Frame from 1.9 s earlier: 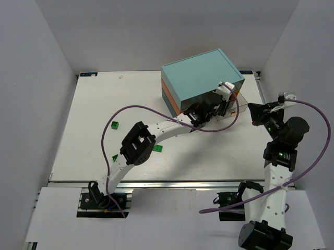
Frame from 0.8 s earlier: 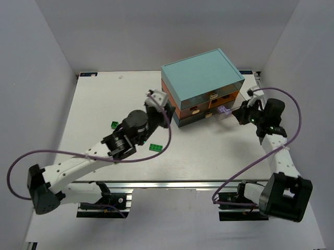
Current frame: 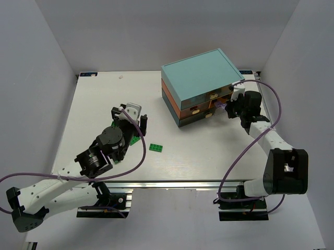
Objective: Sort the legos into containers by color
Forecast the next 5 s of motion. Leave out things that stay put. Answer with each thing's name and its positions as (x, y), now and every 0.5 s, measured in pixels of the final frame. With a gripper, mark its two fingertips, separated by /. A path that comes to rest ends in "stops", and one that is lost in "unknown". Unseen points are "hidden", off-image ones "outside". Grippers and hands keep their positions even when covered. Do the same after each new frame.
robot's right gripper: (226, 108)/(226, 108) (220, 103)/(220, 103) (219, 103)/(219, 103) (208, 118)/(215, 116) (205, 117)/(212, 119) (206, 114)/(211, 117) (206, 115)/(207, 115) (211, 115)/(216, 118) (208, 114)/(212, 117) (206, 114)/(210, 118) (205, 111)/(208, 114)

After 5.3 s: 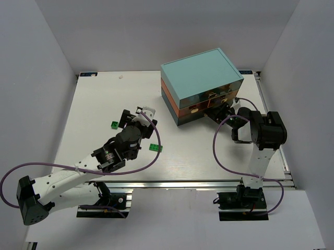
wide clear drawer: (203, 109) (203, 110) (205, 113) (209, 118) stops
long green lego brick: (156, 148) (156, 148) (156, 148) (156, 148) (156, 148) (156, 148) (156, 148) (156, 148) (156, 148) (161, 146) (164, 145)
robot's left gripper: (131, 113)/(147, 119) (131, 113)/(147, 119) (131, 113)/(147, 119) (132, 113)/(148, 120) (132, 114)/(149, 120) (142, 117)/(144, 118) (126, 114)/(134, 116) (107, 116)/(120, 115) (105, 116)/(118, 115) (106, 117)/(119, 116) (117, 122)/(130, 123)
robot's right gripper: (205, 111)/(208, 114) (206, 111)/(208, 113) (208, 116)/(210, 118) (213, 124)/(215, 126) (212, 125)/(216, 129) (205, 132)/(212, 125) (167, 154)/(168, 141) (152, 153)/(154, 138) (152, 154)/(154, 142) (159, 154)/(159, 149) (176, 133)/(176, 127)

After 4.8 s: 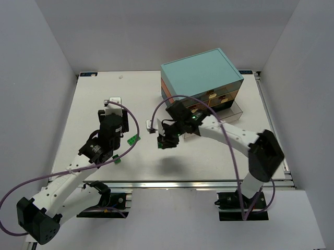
long green lego brick: (164, 145) hidden hidden hidden (192, 128) stops
small green lego brick: (116, 159) (116, 159) (116, 159) (116, 159) (116, 159) (116, 159) hidden hidden (192, 126) stops
robot's left gripper: (110, 118)/(123, 117) (123, 131)/(139, 130) (123, 142)/(139, 140) (118, 149)/(134, 145) (111, 160)/(125, 153) (116, 160)/(122, 157) (139, 144)/(144, 143) (183, 128)/(187, 131) (193, 116)/(197, 120) (190, 110)/(198, 118) (170, 111)/(170, 111)
robot's right gripper: (162, 147)/(161, 142) (189, 128)/(189, 122) (191, 122)/(190, 113) (188, 117)/(189, 114) (183, 126)/(185, 122) (189, 121)/(192, 116) (200, 111)/(200, 111) (210, 105)/(210, 105) (213, 104)/(213, 104) (209, 109)/(213, 106) (202, 119)/(203, 118)

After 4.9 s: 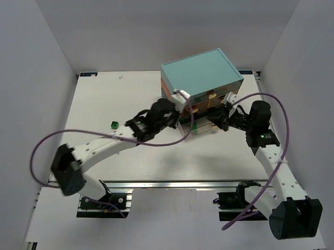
long green lego brick: hidden hidden (134, 140) (134, 140) (134, 140) (135, 141) (144, 147) (165, 142) (177, 139) hidden hidden
robot's left gripper: (178, 113)/(178, 113) (116, 109)/(132, 110) (87, 109)/(104, 103) (75, 112)/(92, 103) (73, 112)/(90, 103) (73, 112)/(90, 102) (74, 112)/(91, 103) (79, 111)/(95, 103) (101, 109)/(118, 107) (108, 111)/(125, 110) (112, 112)/(128, 113)
robot's right gripper: (206, 117)/(207, 116) (164, 139)/(164, 124) (147, 138)/(141, 124) (140, 144)/(132, 132) (134, 144)/(129, 135) (136, 146)/(133, 139) (145, 152)/(143, 147) (162, 154)/(160, 148) (187, 131)/(187, 125) (195, 122)/(195, 116) (195, 123)/(193, 113)

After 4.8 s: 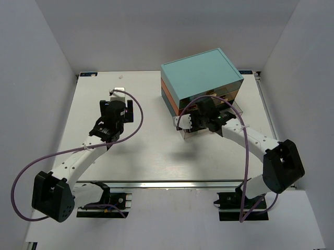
small green lego brick: hidden hidden (115, 125) (116, 124) (118, 123) (164, 135) hidden hidden (196, 131) stops
robot's left gripper: (110, 111)/(127, 111) (116, 113)/(121, 113) (110, 123)/(122, 121) (109, 127)/(121, 125) (114, 125)/(120, 124) (162, 130)/(166, 132) (188, 135)/(193, 139) (189, 118)/(197, 123) (189, 121)/(189, 121) (156, 111)/(169, 119) (139, 103)/(157, 111)
robot's right gripper: (195, 123)/(194, 114) (192, 117)/(192, 117) (192, 135)/(198, 124) (193, 135)/(199, 125) (195, 133)/(198, 127) (208, 119)/(208, 119) (218, 114)/(218, 114) (219, 114)/(219, 114) (218, 115)/(218, 115) (220, 121)/(220, 121) (224, 124)/(224, 124)

